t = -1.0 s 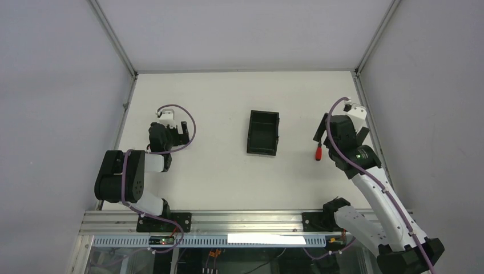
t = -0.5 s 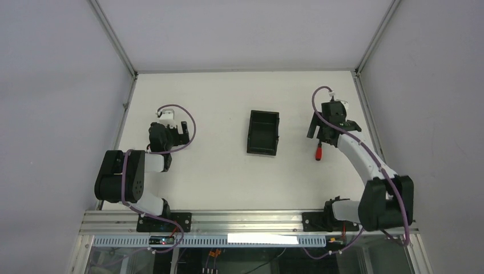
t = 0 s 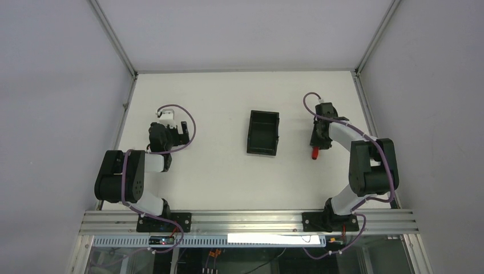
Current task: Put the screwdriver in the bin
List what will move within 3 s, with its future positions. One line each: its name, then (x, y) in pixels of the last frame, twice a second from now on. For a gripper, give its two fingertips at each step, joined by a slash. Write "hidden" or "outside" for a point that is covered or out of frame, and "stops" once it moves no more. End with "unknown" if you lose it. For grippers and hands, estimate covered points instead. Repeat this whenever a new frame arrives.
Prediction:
red-handled screwdriver: (317, 142) (318, 118) (276, 113) (264, 127) (264, 134) (264, 139) (264, 139)
right gripper: (313, 145)/(319, 146) (314, 123)/(320, 125) (276, 120)/(282, 119) (263, 130)/(270, 128) (263, 129)/(281, 126) (274, 126)/(299, 125) (305, 120)/(332, 126)

